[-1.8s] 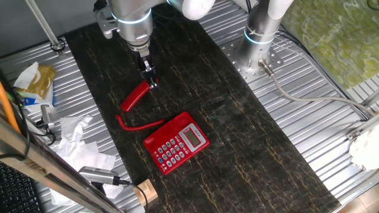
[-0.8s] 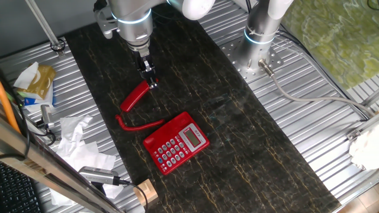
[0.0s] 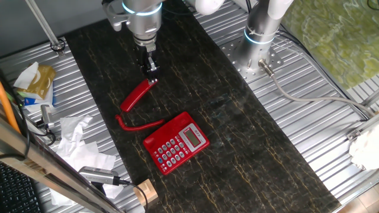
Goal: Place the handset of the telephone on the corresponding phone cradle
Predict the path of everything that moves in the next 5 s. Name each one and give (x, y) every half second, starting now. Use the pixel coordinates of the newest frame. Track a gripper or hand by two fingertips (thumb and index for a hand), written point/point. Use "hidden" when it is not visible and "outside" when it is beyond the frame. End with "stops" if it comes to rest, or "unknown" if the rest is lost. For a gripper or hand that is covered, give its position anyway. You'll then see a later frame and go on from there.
human hand: outside outside outside (1, 206)/(8, 197) (0, 211)/(8, 206) (0, 212)/(8, 209) stops
gripper: (151, 84)/(143, 71) (147, 81)/(144, 77) (146, 79)/(146, 79) (146, 79)/(146, 79) (146, 78)/(146, 78) (146, 79)/(146, 79) (146, 78)/(146, 78) (146, 79)/(146, 79) (146, 79)/(146, 78) (148, 81)/(144, 76) (145, 83)/(140, 76)

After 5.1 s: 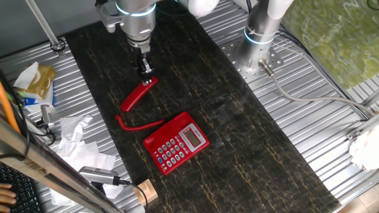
gripper: (144, 83)/(139, 76) (141, 84)/(133, 73) (135, 84)/(128, 74) (131, 87)/(123, 76) (126, 86)/(118, 76) (125, 88)/(118, 78) (126, 90)/(118, 80) (127, 92)/(120, 82) (130, 93)/(122, 84) (132, 94)/(125, 85) (135, 96)/(128, 86)

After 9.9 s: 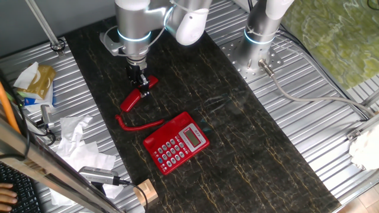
red telephone handset: (139, 93) (139, 93) (138, 93) (137, 92) (137, 92) (138, 92) (141, 96) (146, 103) (148, 106) (149, 108) (148, 109)
gripper: (142, 96)/(134, 87) (140, 99)/(132, 90) (139, 98)/(133, 90) (138, 97)/(132, 90) (137, 96)/(131, 89) (137, 96)/(131, 89) (140, 102)/(134, 94) (145, 109)/(140, 100) (148, 112)/(144, 103) (148, 115)/(143, 106) (147, 117)/(142, 108)

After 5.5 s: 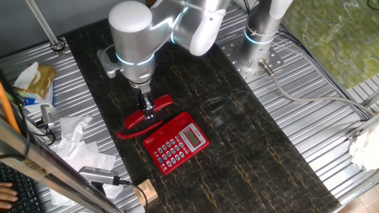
red telephone handset: (147, 111) (147, 110) (148, 110) (149, 111) (150, 115) (154, 122) (158, 127) (162, 128) (166, 129) stops
gripper: (147, 117)/(142, 108) (147, 116)/(142, 107) (148, 116)/(141, 108) (148, 116)/(141, 108) (150, 121)/(143, 112) (153, 128)/(148, 119) (157, 133)/(152, 124) (162, 135)/(156, 126) (166, 135)/(160, 126) stops

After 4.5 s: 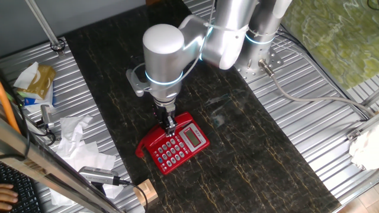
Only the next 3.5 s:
gripper: (168, 135)/(163, 126) (168, 135)/(163, 126) (168, 135)/(162, 126) (168, 135)/(162, 126) (168, 135)/(162, 126) (168, 135)/(162, 126) (168, 134)/(162, 125) (164, 124)/(159, 119)

